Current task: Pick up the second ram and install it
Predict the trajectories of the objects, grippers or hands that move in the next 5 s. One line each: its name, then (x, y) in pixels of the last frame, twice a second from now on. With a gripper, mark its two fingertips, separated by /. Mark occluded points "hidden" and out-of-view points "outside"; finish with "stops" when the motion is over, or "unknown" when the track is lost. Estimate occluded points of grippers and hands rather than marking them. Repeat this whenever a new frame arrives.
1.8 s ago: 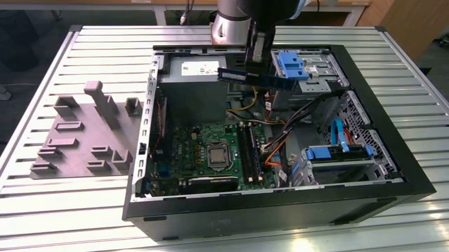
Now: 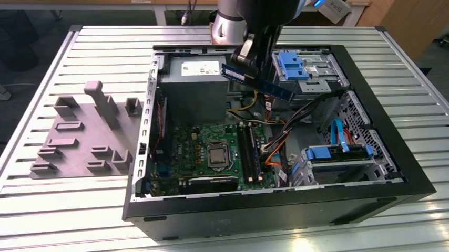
blue RAM stick: (257, 83) (257, 84) (256, 86) (256, 88) (256, 89) (256, 91) (256, 92) (255, 93) (255, 93) stops

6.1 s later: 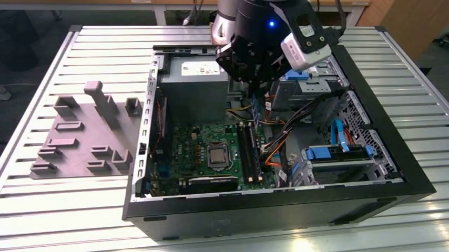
blue RAM stick: (253, 100) (253, 105) (252, 108) (252, 111) (252, 111) (252, 112) (252, 114) (252, 118) (252, 122) (251, 125) (251, 128)
gripper: (253, 101)/(250, 101) (252, 105)/(250, 105) (251, 108)/(249, 108) (251, 109)/(249, 109) (251, 109)/(249, 109) (251, 109)/(249, 109) (251, 111)/(249, 111) (251, 114)/(249, 114) (251, 117)/(249, 117) (250, 121)/(248, 121) (250, 123)/(248, 123)

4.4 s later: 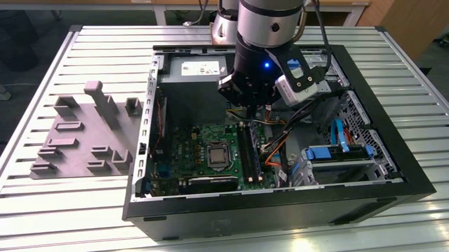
blue RAM stick: (251, 125) (251, 127) (250, 130) (250, 132) (249, 135) (249, 136) (249, 136) (249, 137) (249, 138) (249, 140) (249, 143)
gripper: (251, 120)/(248, 120) (250, 123)/(248, 123) (249, 125)/(247, 125) (249, 128)/(247, 128) (249, 130)/(247, 130) (249, 130)/(247, 130) (249, 130)/(247, 130) (249, 131)/(247, 131) (249, 133)/(247, 133) (249, 135)/(247, 135) (249, 140)/(247, 140)

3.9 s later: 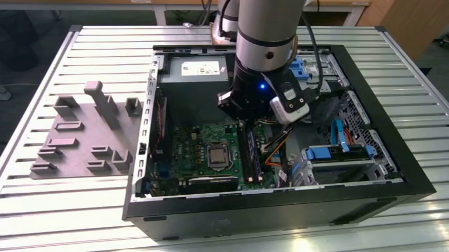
blue RAM stick: (249, 137) (249, 140) (249, 142) (249, 145) (249, 147) (248, 148) (247, 149) stops
gripper: (249, 132)/(247, 132) (249, 135)/(247, 135) (249, 139)/(247, 139) (248, 143)/(247, 143) (248, 144)/(246, 144) (247, 145)/(245, 145) stops

